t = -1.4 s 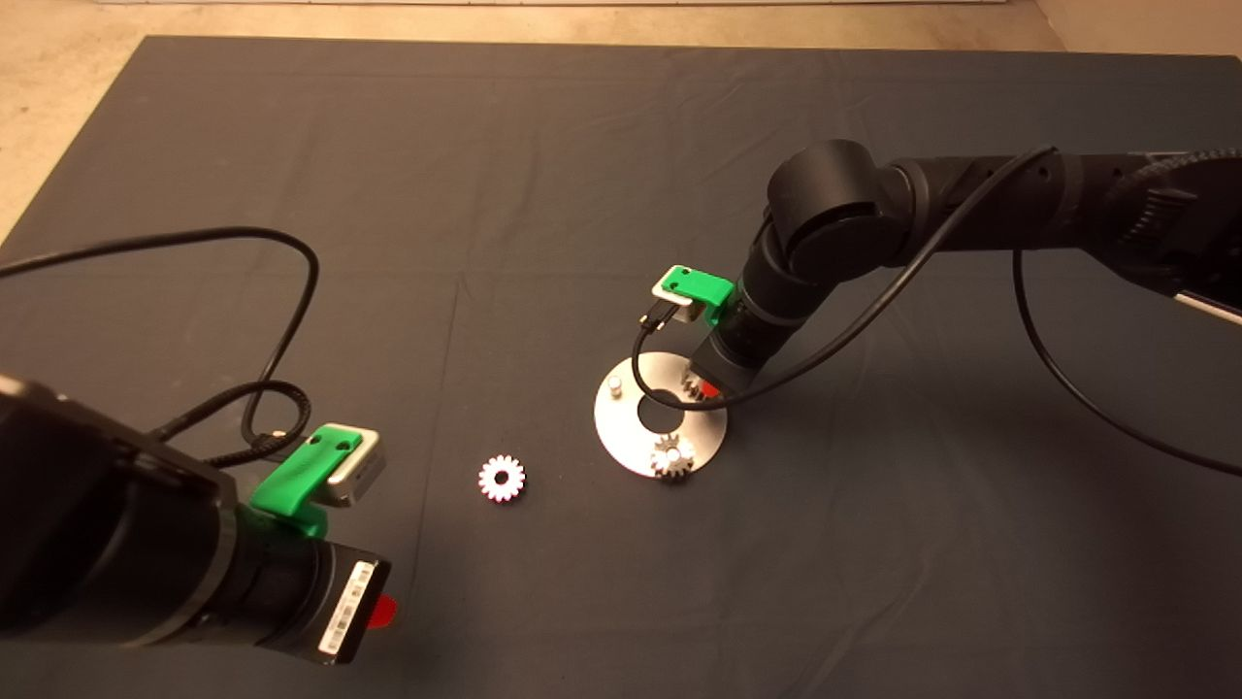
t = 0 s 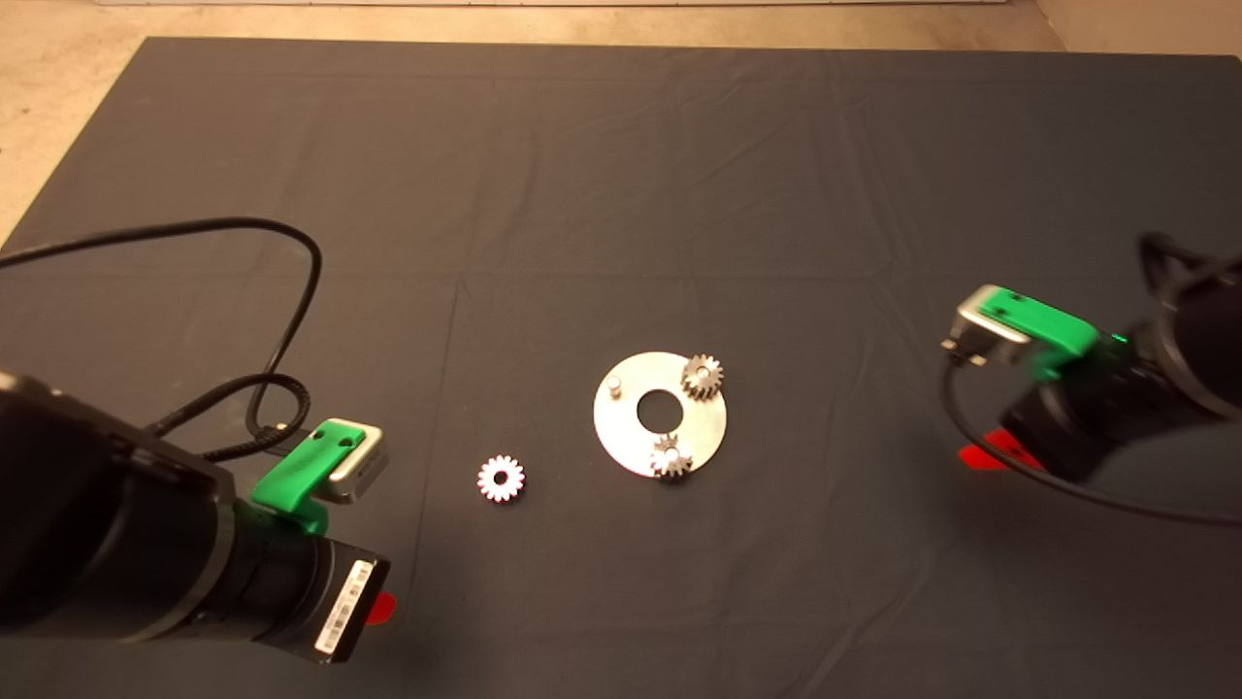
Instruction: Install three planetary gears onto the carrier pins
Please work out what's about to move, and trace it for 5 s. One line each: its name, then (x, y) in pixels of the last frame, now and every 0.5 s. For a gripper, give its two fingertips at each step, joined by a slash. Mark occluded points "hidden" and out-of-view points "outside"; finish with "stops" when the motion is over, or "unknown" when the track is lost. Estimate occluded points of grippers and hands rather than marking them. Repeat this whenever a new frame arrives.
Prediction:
robot's left gripper: (334, 599)/(378, 611) (345, 597)/(386, 615) (362, 568)/(396, 596) (421, 505)/(452, 531) (483, 532)/(516, 561) (483, 504)/(525, 543) (471, 474)/(512, 513) (483, 467)/(522, 506) (487, 464)/(527, 501) stops
robot's right gripper: (965, 448)/(1003, 414) (1033, 458)/(1085, 430) (1043, 466)/(1096, 438) (1041, 466)/(1094, 438) (1040, 466)/(1092, 439) (1040, 470)/(1092, 442) (1036, 485)/(1087, 458) stops

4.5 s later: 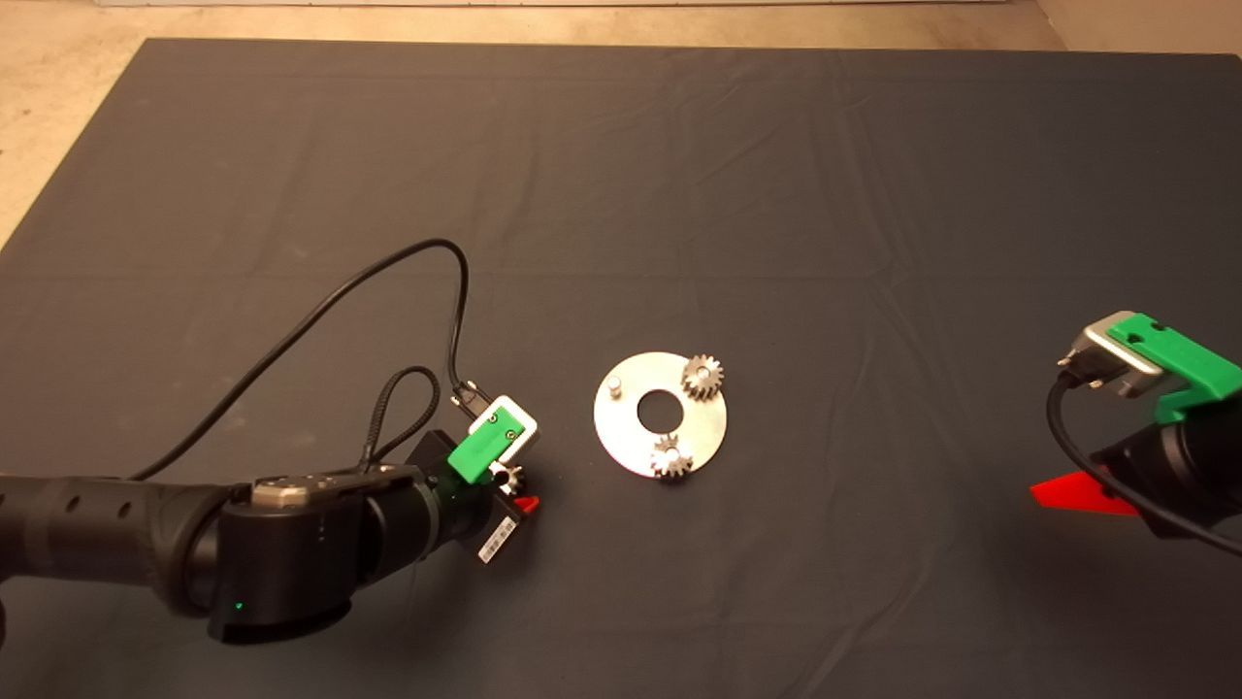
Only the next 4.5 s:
small silver gear: (501, 478) (505, 483) (509, 488) (511, 495) (510, 502) (515, 500) (522, 462) (541, 398) (556, 374) (594, 371)
robot's left gripper: (490, 459)/(528, 495) (493, 465)/(526, 496) (495, 469)/(524, 496) (500, 487)/(524, 511) (499, 494)/(521, 516) (506, 492)/(524, 512) (508, 466)/(522, 484) (535, 397)/(547, 414) (545, 374)/(556, 392) (584, 383)/(595, 401)
robot's right gripper: (1042, 487)/(1093, 460) (1040, 487)/(1091, 460) (1044, 487)/(1095, 461) (1048, 492)/(1099, 466) (1047, 494)/(1098, 468) (1048, 495)/(1098, 469) (1048, 496)/(1098, 470) (1059, 498)/(1110, 471) stops

